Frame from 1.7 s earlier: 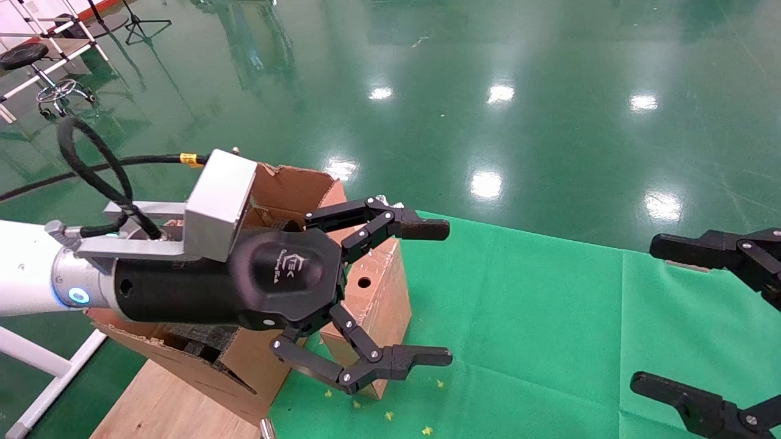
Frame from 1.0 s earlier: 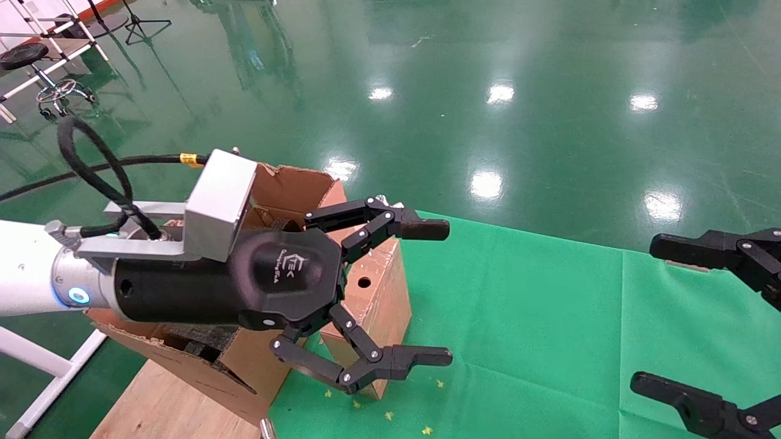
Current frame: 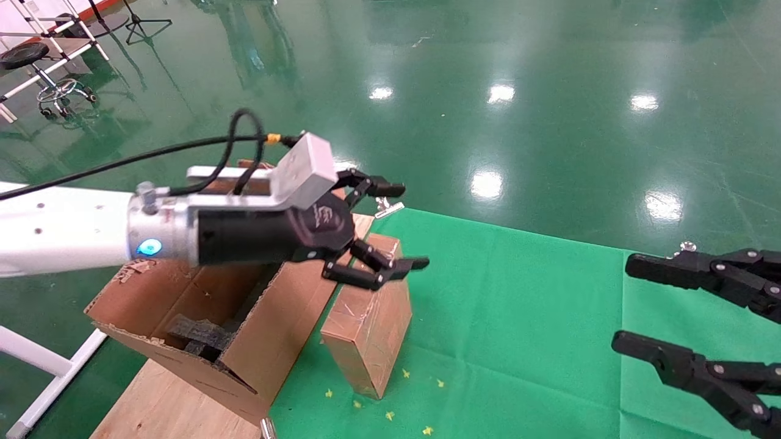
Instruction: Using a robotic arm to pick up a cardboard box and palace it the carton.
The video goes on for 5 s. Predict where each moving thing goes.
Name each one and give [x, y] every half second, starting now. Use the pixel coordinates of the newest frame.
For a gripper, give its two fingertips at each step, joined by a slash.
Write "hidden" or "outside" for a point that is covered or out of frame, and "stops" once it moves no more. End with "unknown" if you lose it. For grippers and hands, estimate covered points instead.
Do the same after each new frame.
small brown cardboard box: [367, 316] [367, 316] [367, 316] [367, 316] [367, 316] [367, 316] [368, 316] [372, 289] [318, 191] [216, 161] [194, 249]
robot's left gripper: [421, 270]/[408, 206] [404, 250]/[381, 208] [376, 259]/[342, 232] [385, 277]/[348, 252] [391, 301]/[357, 272] [392, 303]/[359, 272] [391, 300]/[362, 275] [385, 277]/[370, 263] [320, 126]/[311, 119] [201, 156]/[193, 149] [191, 215]/[183, 209]
robot's right gripper: [735, 396]/[749, 306] [725, 362]/[731, 328] [725, 348]/[727, 340] [725, 347]/[727, 340] [726, 347]/[727, 340] [726, 349]/[728, 337] [727, 372]/[736, 320] [742, 409]/[758, 299] [757, 431]/[773, 291] stops

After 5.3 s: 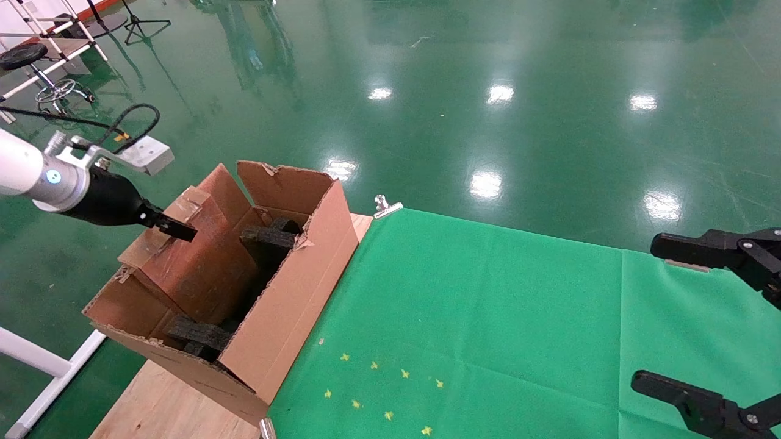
small brown cardboard box: [195, 260] [195, 270] [206, 279] [209, 283] [211, 285] [245, 313] stops
robot's left gripper: [187, 230]/[179, 224] [183, 240]/[175, 234] [201, 256]/[193, 251] [207, 262]/[199, 258] [208, 262]/[196, 256] [226, 227]/[203, 216] [233, 184]/[202, 169] [277, 179]/[249, 159] [335, 187]/[312, 157] [386, 223]/[371, 174] [424, 317]/[422, 228]

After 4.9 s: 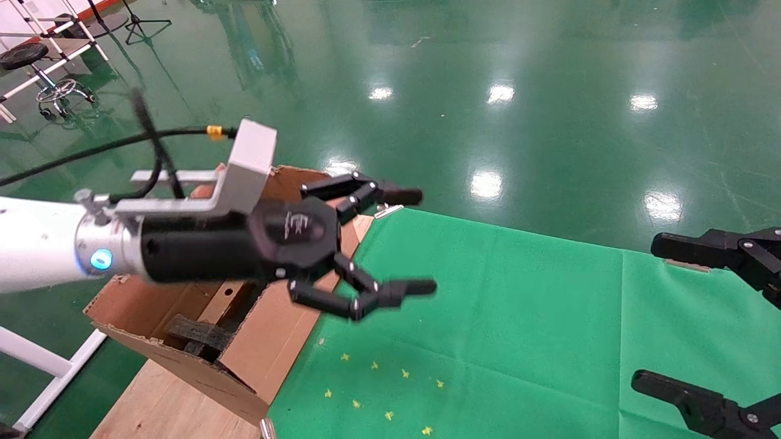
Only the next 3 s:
robot's left gripper: [419, 291]/[414, 213] [429, 389]/[438, 270] [429, 375]/[436, 261] [429, 369]/[435, 258] stops

